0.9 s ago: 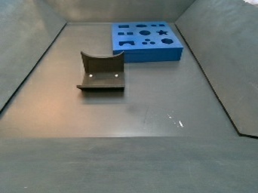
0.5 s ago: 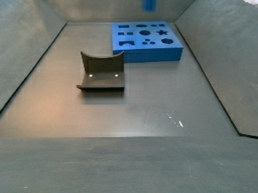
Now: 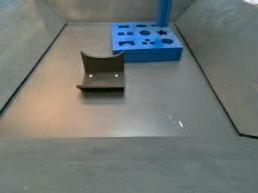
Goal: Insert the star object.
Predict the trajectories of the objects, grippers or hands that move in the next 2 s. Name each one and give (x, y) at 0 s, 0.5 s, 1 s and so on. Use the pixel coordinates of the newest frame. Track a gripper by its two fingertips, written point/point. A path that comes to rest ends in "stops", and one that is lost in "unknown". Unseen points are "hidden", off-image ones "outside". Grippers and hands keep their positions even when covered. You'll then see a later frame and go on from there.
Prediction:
blue star-shaped peg: (164, 12) (166, 15) (165, 18) (163, 23) (162, 27)
robot gripper: outside (162, 3)/(175, 5) (161, 6)/(173, 8) (159, 12)/(171, 15) (158, 18)/(170, 21)

